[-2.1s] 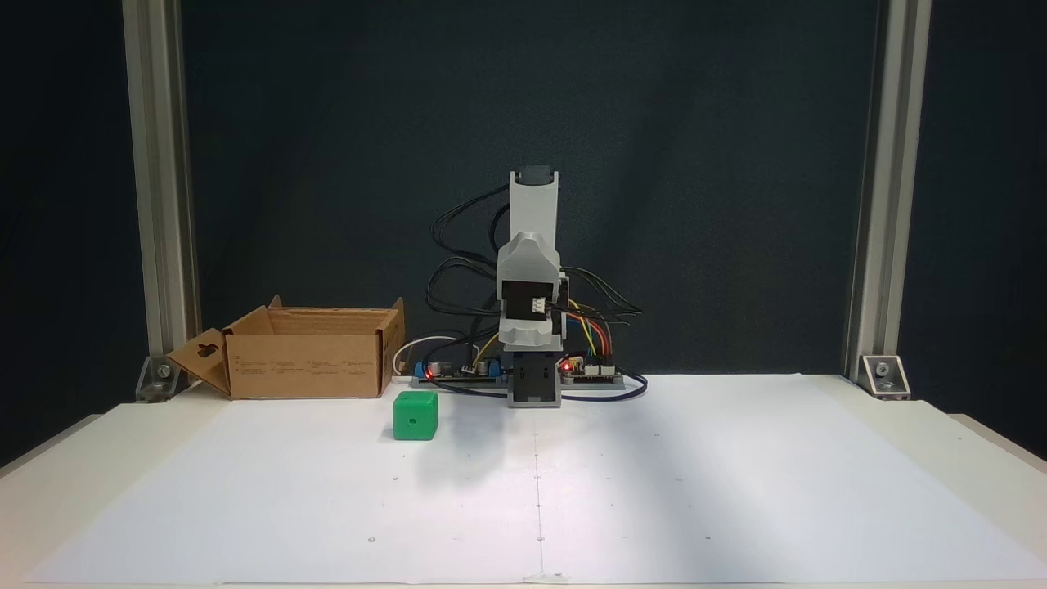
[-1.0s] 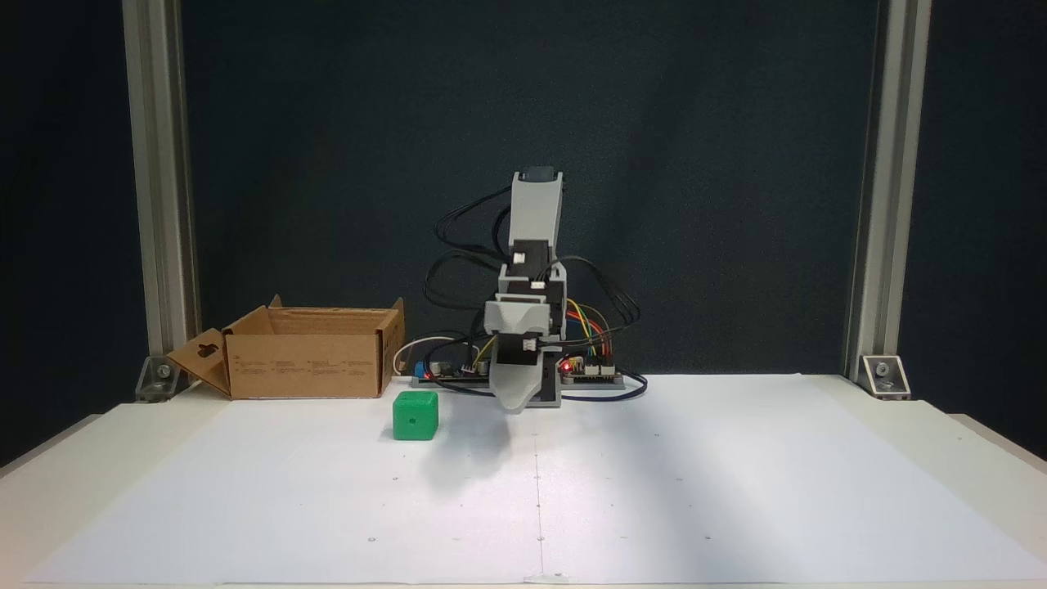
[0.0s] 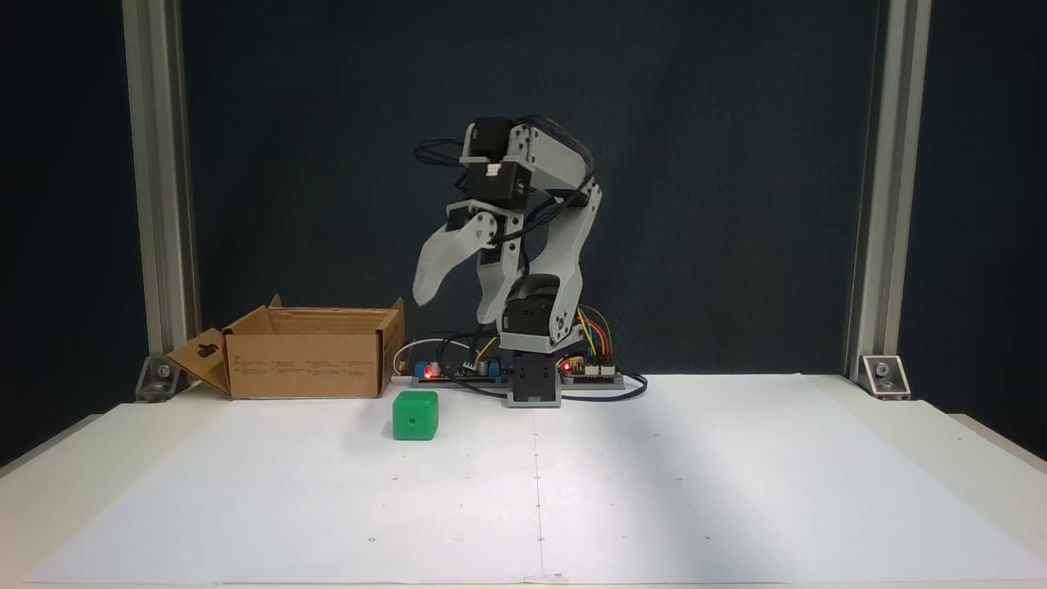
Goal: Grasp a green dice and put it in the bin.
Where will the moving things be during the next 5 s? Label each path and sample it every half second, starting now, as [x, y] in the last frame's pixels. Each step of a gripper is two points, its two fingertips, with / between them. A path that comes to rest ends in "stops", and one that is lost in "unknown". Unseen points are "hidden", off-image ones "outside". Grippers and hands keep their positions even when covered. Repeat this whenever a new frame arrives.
gripper: [431, 311]/[478, 320] [404, 333]/[462, 334] [389, 341]/[448, 343] [391, 356]/[450, 354] [392, 372]/[450, 370] [383, 383]/[441, 383] [385, 403]/[443, 399] [384, 414]/[442, 412] [395, 429]/[446, 426] [405, 434]/[446, 431] [410, 437]/[439, 436]

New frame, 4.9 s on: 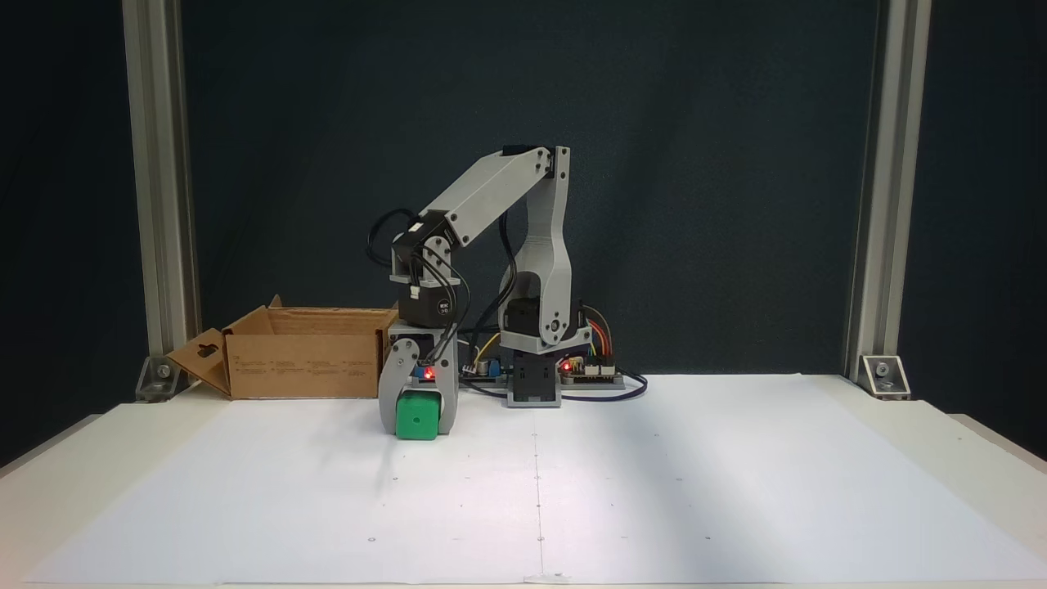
green dice: [419, 416] [430, 397] [394, 315] [350, 263] [306, 254] [311, 285] [301, 293] hidden hidden hidden hidden
gripper: [409, 437]/[439, 436] [419, 422]/[448, 421] [365, 319]/[397, 325] [324, 272]/[353, 282] [285, 261]/[310, 273] [291, 291]/[314, 299] [284, 301]/[308, 308] [250, 289]/[301, 304] [229, 151]/[285, 200] [497, 159]/[520, 218] [582, 241]/[585, 293]

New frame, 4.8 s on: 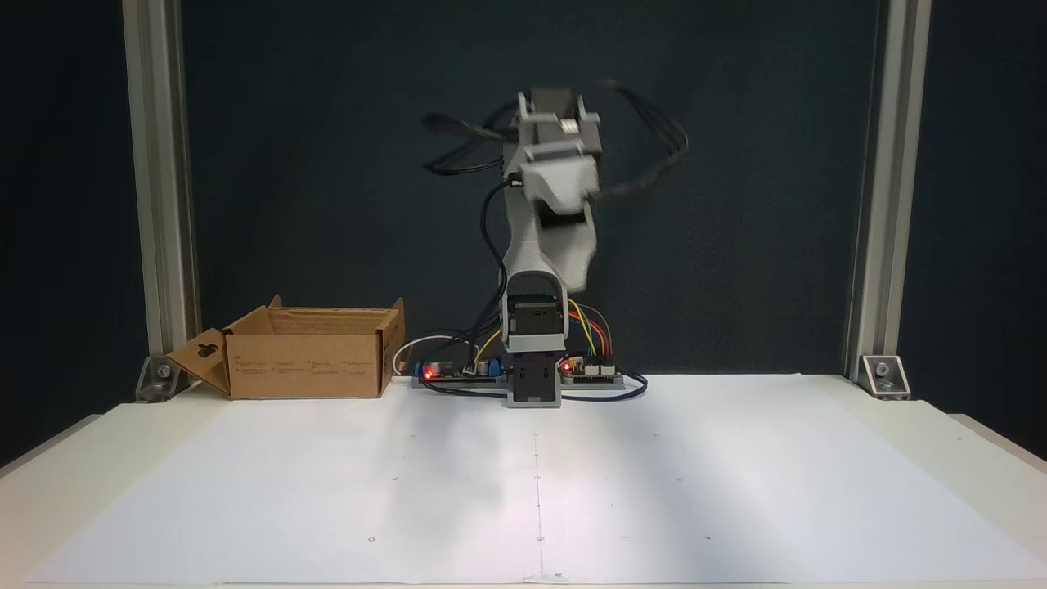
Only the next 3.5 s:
gripper: [583, 220]/[586, 272] [545, 202]/[558, 268] [533, 122]/[549, 203] [524, 193]/[540, 269] [510, 257]/[526, 327] [512, 263]/[527, 331] [514, 215]/[528, 281] [550, 188]/[550, 251]

